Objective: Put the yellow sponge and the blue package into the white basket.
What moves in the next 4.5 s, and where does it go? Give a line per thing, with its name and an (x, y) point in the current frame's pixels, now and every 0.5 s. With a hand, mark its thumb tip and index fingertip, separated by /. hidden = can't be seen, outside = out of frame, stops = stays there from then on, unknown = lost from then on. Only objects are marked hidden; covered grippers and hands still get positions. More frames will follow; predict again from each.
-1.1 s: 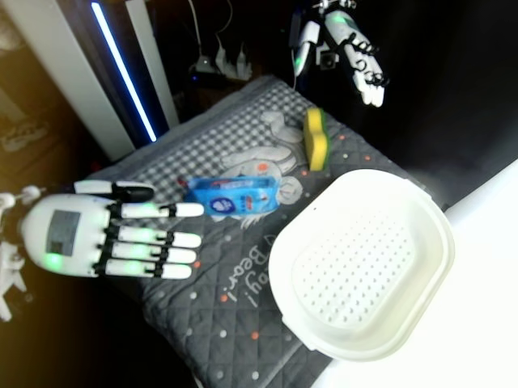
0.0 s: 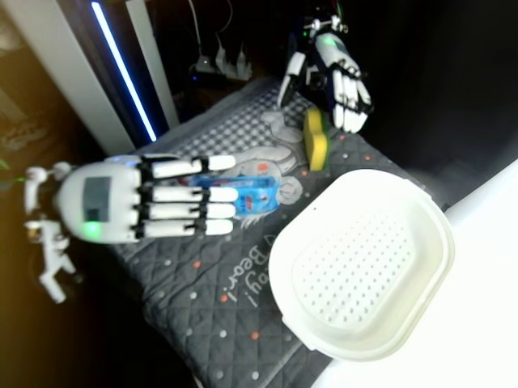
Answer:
yellow sponge: (316, 139) (316, 140) (316, 140) (310, 136) (310, 126) (337, 108) (396, 173) (391, 201) (379, 218) (368, 234)
blue package: (231, 196) (231, 196) (231, 196) (228, 195) (227, 196) (263, 186) (341, 245) (355, 265) (352, 276) (350, 285)
left robot hand: (180, 161)/(235, 162) (195, 162)/(251, 169) (203, 169)/(257, 180) (209, 181)/(253, 181) (210, 185)/(253, 184) (247, 171)/(292, 168) (327, 231)/(366, 231) (335, 239)/(377, 246) (238, 179)/(303, 181) (151, 125)/(236, 121)
right robot hand: (280, 106)/(338, 127) (280, 124)/(334, 147) (286, 137)/(331, 158) (294, 142)/(298, 150) (294, 130)/(305, 144) (316, 100)/(318, 112) (371, 187)/(390, 195) (362, 200)/(416, 212) (319, 133)/(381, 143) (281, 73)/(350, 81)

